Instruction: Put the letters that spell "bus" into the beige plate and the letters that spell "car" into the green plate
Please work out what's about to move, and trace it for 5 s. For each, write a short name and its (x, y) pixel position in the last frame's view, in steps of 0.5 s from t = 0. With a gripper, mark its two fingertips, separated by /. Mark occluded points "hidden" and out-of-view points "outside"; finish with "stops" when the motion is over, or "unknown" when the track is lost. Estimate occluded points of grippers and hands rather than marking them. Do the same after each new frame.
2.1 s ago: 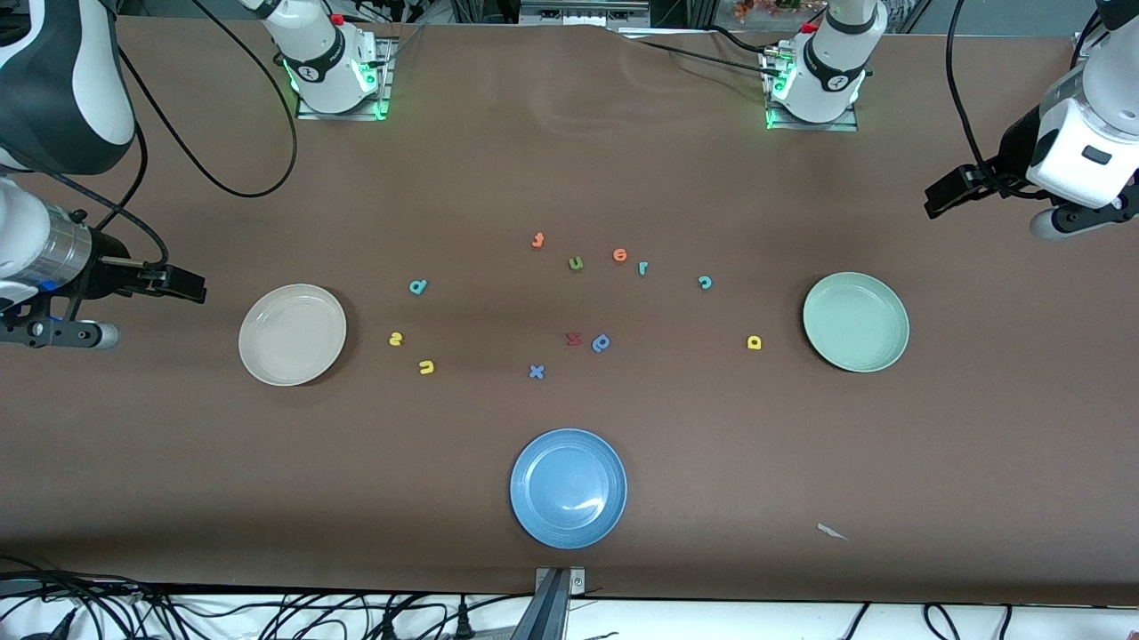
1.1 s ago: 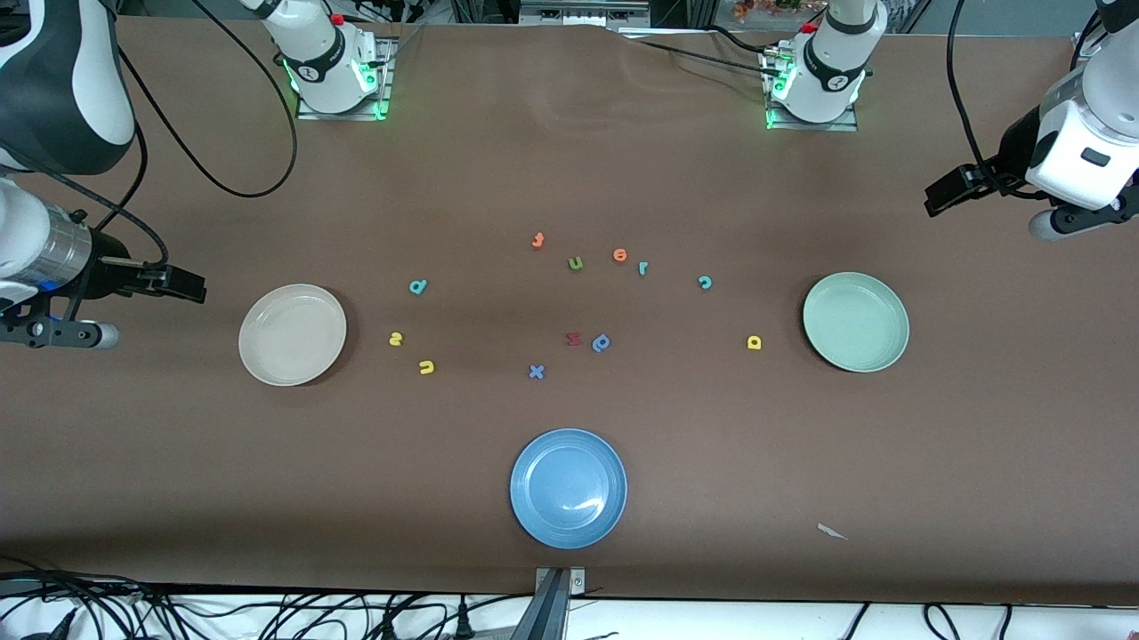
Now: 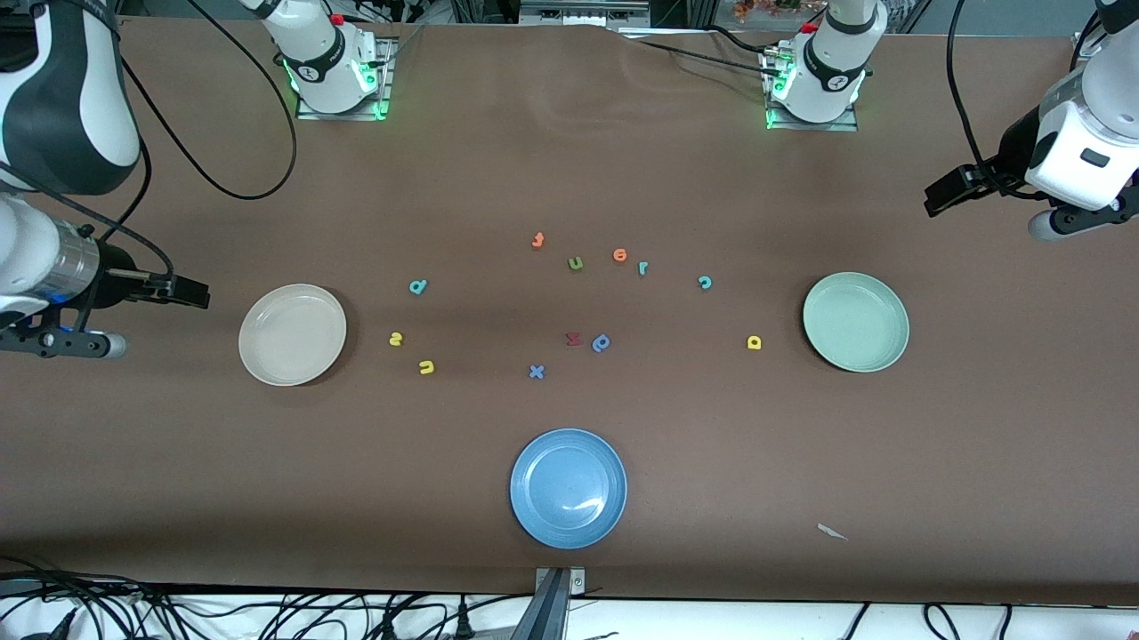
robot's left gripper: (929, 208)/(995, 189) (929, 209)/(995, 190) (929, 209)/(995, 190) (929, 209)/(995, 190) (929, 209)/(995, 190) (929, 209)/(995, 190) (925, 208)/(990, 190) (925, 208)/(990, 190) (925, 208)/(990, 190) (886, 212)/(952, 201) (795, 229)/(859, 235)
robot's right gripper: (142, 297)/(206, 303) (188, 307)/(249, 315) (296, 297)/(353, 309) (354, 286)/(404, 301) (376, 271)/(423, 285) (388, 274)/(431, 287) (396, 278)/(437, 290) (396, 278)/(437, 287) (400, 284)/(439, 293) (407, 288)/(433, 293) (413, 290)/(428, 293)

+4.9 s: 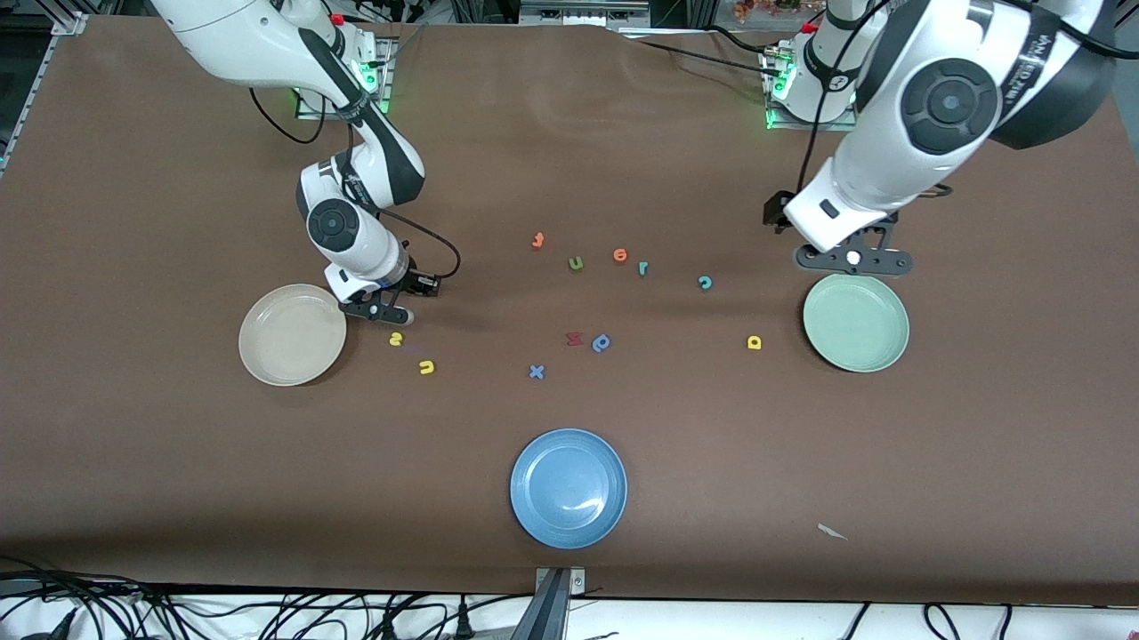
robot's left gripper: (780, 225)/(844, 230) (813, 241)/(877, 254) (789, 261)/(847, 273) (764, 280)/(816, 292) (741, 303)/(788, 314) (738, 327)/(782, 336) (735, 333)/(778, 341) (743, 340)/(769, 345) (748, 342)/(763, 345) (798, 316)/(813, 319) (835, 302)/(854, 307)
robot's right gripper: (413, 290)/(428, 293) (412, 288)/(426, 291) (359, 302)/(374, 305) (280, 322)/(294, 322) (273, 333)/(292, 331) (259, 343)/(307, 341) (328, 341)/(376, 347) (384, 361)/(430, 368) (413, 363)/(457, 366) (413, 370)/(455, 369) (424, 372)/(446, 371)

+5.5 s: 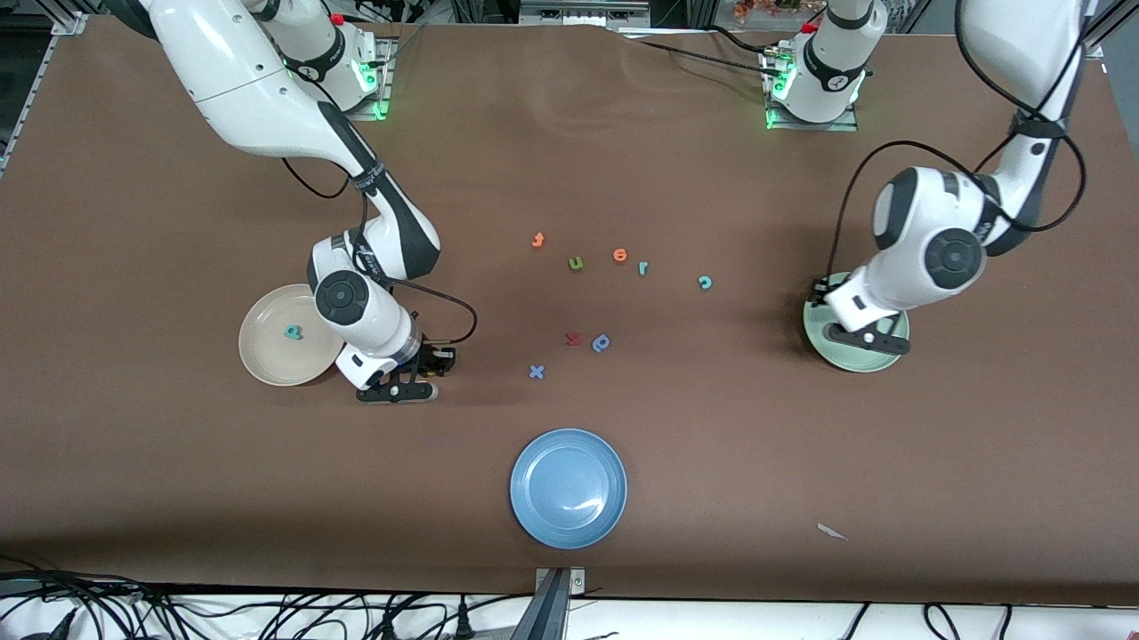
teal letter c: (705, 283) hidden hidden hidden hidden hidden hidden hidden hidden (833, 318) (833, 318)
robot's left gripper: (814, 301)/(846, 309) (708, 278)/(745, 280) (694, 283)/(732, 285) (684, 278)/(725, 283) (691, 279)/(715, 282) (696, 279)/(710, 281) (704, 283)/(717, 284) (788, 297)/(802, 301) (831, 301)/(855, 309) (769, 289)/(804, 300) (668, 261)/(708, 270)
robot's right gripper: (429, 373)/(443, 372) (395, 367)/(409, 367) (314, 338)/(329, 339) (303, 324)/(317, 325) (296, 324)/(320, 326) (288, 331)/(338, 335) (337, 330)/(385, 338) (370, 333)/(416, 341) (386, 334)/(424, 341) (386, 335)/(419, 341) (382, 339)/(412, 344)

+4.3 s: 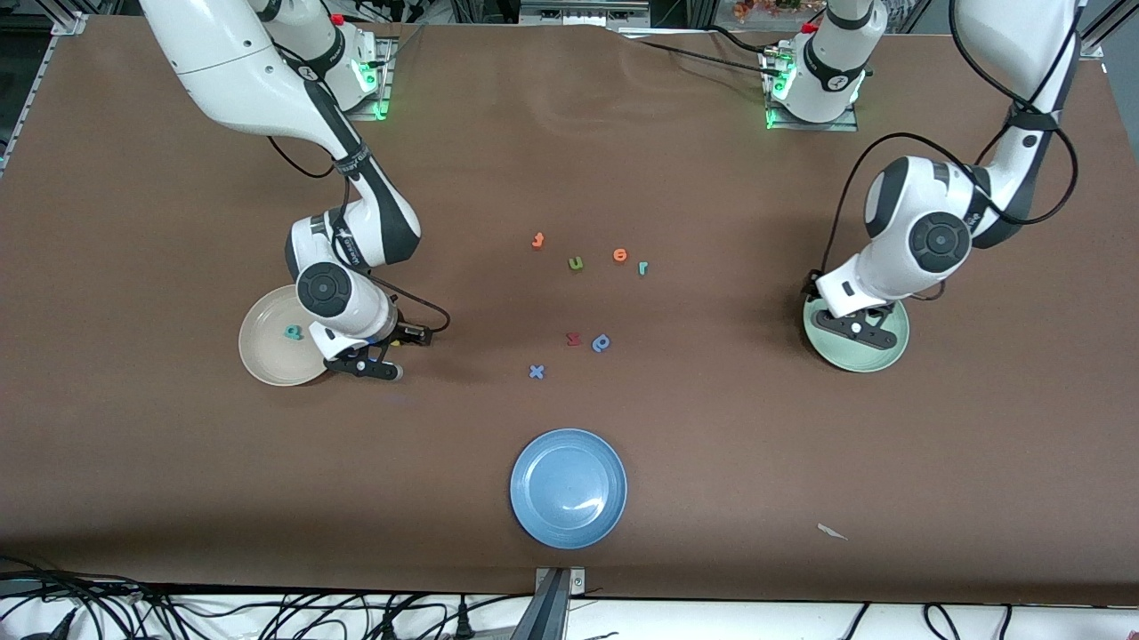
yellow letter s: hidden hidden hidden hidden hidden hidden (328, 332) (314, 324) (300, 316) stops
teal letter r: (643, 268) (643, 268) (643, 268) hidden hidden hidden hidden hidden (838, 332) stops
robot's left gripper: (811, 297)/(847, 310) (709, 271)/(746, 279) (640, 258)/(678, 265) (627, 256)/(661, 263) (629, 257)/(655, 261) (634, 259)/(648, 261) (641, 266)/(649, 267) (750, 303)/(759, 305) (845, 313)/(856, 316) (847, 297)/(893, 310) (890, 279)/(951, 294)
robot's right gripper: (387, 334)/(422, 340) (384, 337)/(416, 342) (386, 340)/(409, 344) (388, 341)/(409, 344) (392, 343)/(403, 344) (371, 340)/(382, 342) (291, 335)/(304, 335) (276, 317)/(293, 317) (245, 324)/(295, 324) (176, 323)/(237, 325) (158, 311)/(222, 313)

